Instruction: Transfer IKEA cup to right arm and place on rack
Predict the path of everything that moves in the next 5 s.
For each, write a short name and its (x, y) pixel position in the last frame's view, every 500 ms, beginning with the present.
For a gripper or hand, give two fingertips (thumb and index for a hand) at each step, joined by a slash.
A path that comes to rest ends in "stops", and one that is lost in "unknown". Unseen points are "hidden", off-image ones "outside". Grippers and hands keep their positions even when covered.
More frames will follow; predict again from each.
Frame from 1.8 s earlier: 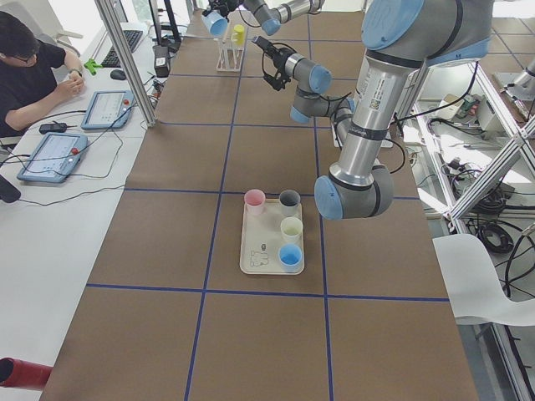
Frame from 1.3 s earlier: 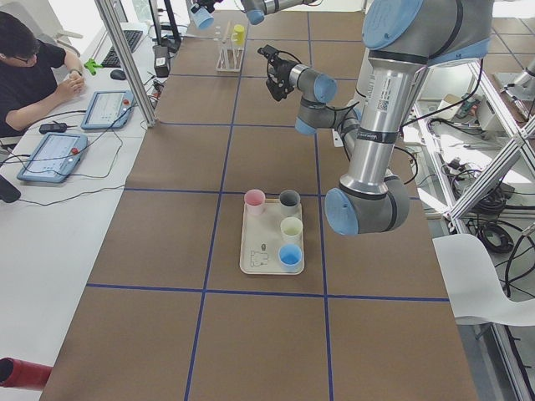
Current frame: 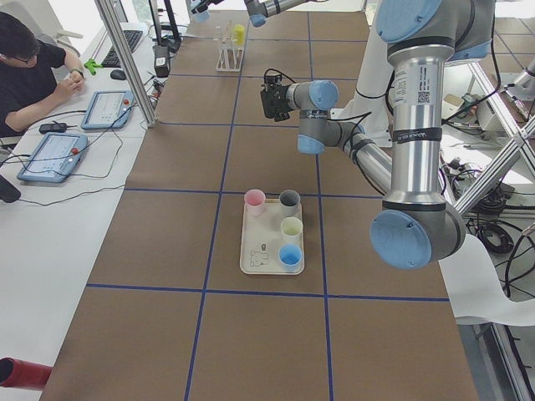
pale blue cup: (201, 13) (208, 16) (215, 19) (218, 21) (219, 22) (219, 25) (219, 29) (218, 32) stops
robot's left gripper: (268, 111)/(263, 86) (268, 113)/(263, 88) (268, 114)/(263, 90) (268, 114)/(263, 89) (268, 113)/(263, 89) (268, 113)/(263, 88) (269, 115)/(265, 90) (268, 139)/(266, 113) (266, 171)/(269, 148) (257, 197)/(264, 177) (244, 210)/(252, 193)
robot's right gripper: (192, 12)/(194, 7) (200, 14)/(202, 7) (206, 20)/(208, 13) (210, 22)/(212, 15) (212, 23)/(214, 16) (213, 24)/(215, 15) (212, 22)/(214, 13) outside outside outside outside

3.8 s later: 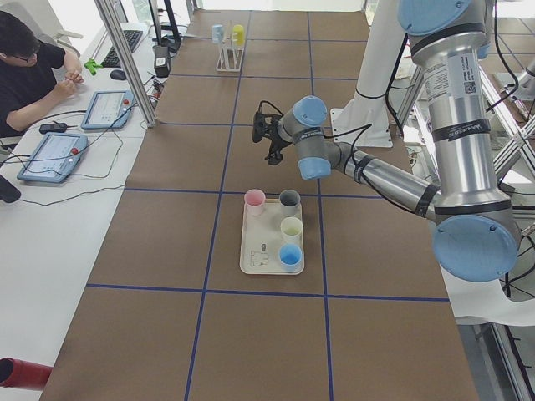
pink cup: (255, 201) (255, 201) (255, 201) (255, 201) (255, 201) (255, 201) (252, 196) (243, 186) (225, 161) (215, 126) (212, 93)
robot's left gripper: (267, 159)/(269, 135) (262, 189)/(268, 168) (247, 207)/(255, 188) (244, 211)/(251, 196) (244, 212)/(251, 198) (247, 209)/(251, 201) (250, 204)/(250, 203) (241, 193)/(241, 193) (220, 163)/(220, 162) (213, 131)/(213, 130) (219, 104)/(218, 104)
robot's right gripper: outside outside outside outside outside outside outside outside outside (223, 5)/(225, 11) (225, 10)/(228, 23)

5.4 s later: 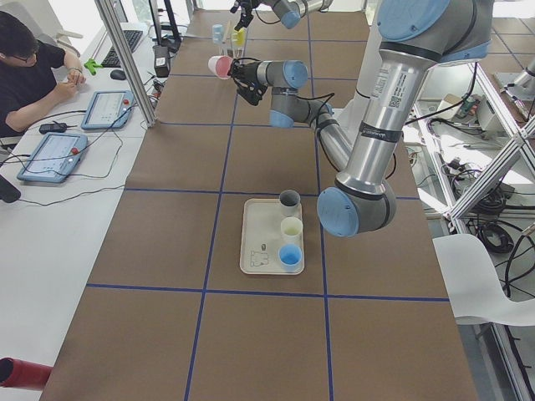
pink cup: (221, 66) (229, 54) (235, 55) (240, 55) (243, 54) (244, 53) (245, 52) (246, 51) (243, 48) (241, 45) (238, 42)
robot's left gripper: (229, 75)/(229, 75) (237, 62)/(236, 62) (240, 66)/(240, 66) (249, 62)/(249, 61) (252, 59)/(252, 59) (253, 58)/(252, 58) (253, 57)/(253, 57) (254, 57)/(254, 57) (255, 56)/(255, 56) (261, 57)/(252, 51) (265, 60)/(252, 49)
robot's right gripper: (231, 14)/(235, 30) (239, 19)/(242, 39) (239, 29)/(242, 48) (234, 36)/(237, 55) (236, 40)/(239, 58) (238, 42)/(242, 60) (237, 40)/(241, 59) (237, 40)/(240, 59) (236, 43)/(238, 58) (234, 43)/(237, 56) (226, 35)/(228, 48)

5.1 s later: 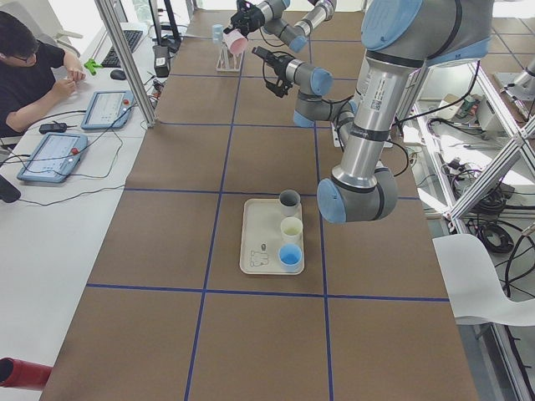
pink cup: (235, 41) (232, 31) (228, 21) (230, 20) (233, 21) (235, 25) (236, 28) (237, 31) (237, 32) (236, 34) (235, 39)
robot's left gripper: (267, 62)/(253, 50) (272, 77)/(261, 60) (277, 105)/(268, 83) (278, 120)/(271, 96) (279, 121)/(272, 97) stops
robot's right gripper: (224, 35)/(226, 47) (222, 35)/(223, 39) (221, 21)/(223, 18) (225, 18)/(226, 13) (226, 21)/(227, 16) (228, 26)/(229, 20) (228, 28)/(229, 22) stops

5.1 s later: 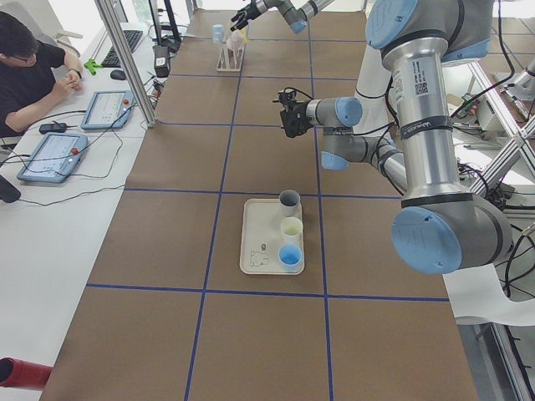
hand on the left: (68, 77)/(73, 82) (68, 77)/(73, 82) (68, 79)/(73, 84) (70, 80)/(75, 85) (71, 81)/(77, 85) (74, 84)/(79, 87) (76, 91)/(82, 92) (79, 98)/(84, 97) (80, 102)/(85, 100) outside outside
hand on the right: (70, 79)/(78, 89) (71, 80)/(79, 89) (72, 81)/(81, 89) (73, 81)/(82, 89) (74, 81)/(83, 89) (75, 81)/(84, 89) (76, 82)/(85, 90) (77, 82)/(86, 90) (75, 82)/(84, 89) (68, 81)/(75, 86) (57, 83)/(63, 89)
robot's left gripper: (281, 126)/(274, 102) (284, 152)/(280, 126) (302, 203)/(304, 177) (310, 246)/(319, 222) (303, 262)/(313, 239) (276, 271)/(287, 250) (272, 274)/(283, 253) (273, 277)/(284, 255) (276, 277)/(287, 255) (278, 276)/(290, 255) (281, 270)/(286, 261)
robot's right gripper: (230, 30)/(231, 22) (235, 26)/(234, 19) (240, 17)/(238, 12) (239, 16)/(239, 17) (237, 17)/(238, 21) stops

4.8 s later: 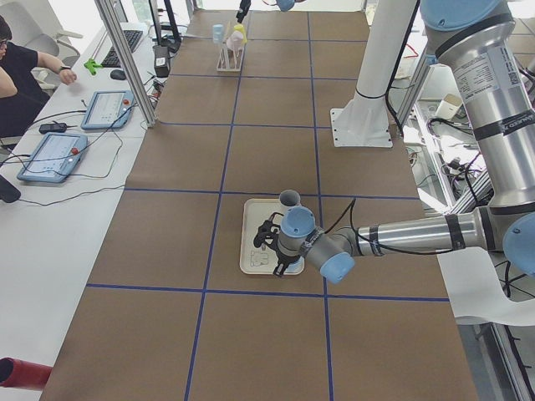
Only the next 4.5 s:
bright blue cup: (290, 256) (284, 256) (277, 255) hidden hidden hidden hidden (220, 85) (222, 74) (224, 63)
hand on the left: outside outside (30, 89)/(35, 95) (27, 92)/(32, 98) (22, 96)/(28, 102) (18, 100)/(25, 105) stops
hand on the right: (63, 80)/(69, 84) (45, 89)/(52, 98) (26, 99)/(35, 111) (18, 106)/(27, 119) (16, 113)/(24, 125) (14, 118)/(22, 130) stops
robot's left gripper: (281, 271)/(286, 261) (281, 267)/(283, 264) (278, 264)/(279, 263) (245, 252)/(246, 251) (218, 201)/(218, 200) (217, 151)/(217, 150) (222, 119)/(222, 118) (231, 90)/(230, 90) (235, 74)/(234, 74) (233, 67)/(232, 67)
robot's right gripper: (237, 20)/(238, 24) (237, 20)/(238, 23) (237, 19)/(238, 23) (237, 19)/(238, 23) (236, 18)/(239, 24) (235, 18)/(239, 24) (236, 17)/(239, 24) (234, 17)/(237, 27) (236, 23)/(240, 38) (241, 28)/(244, 46)

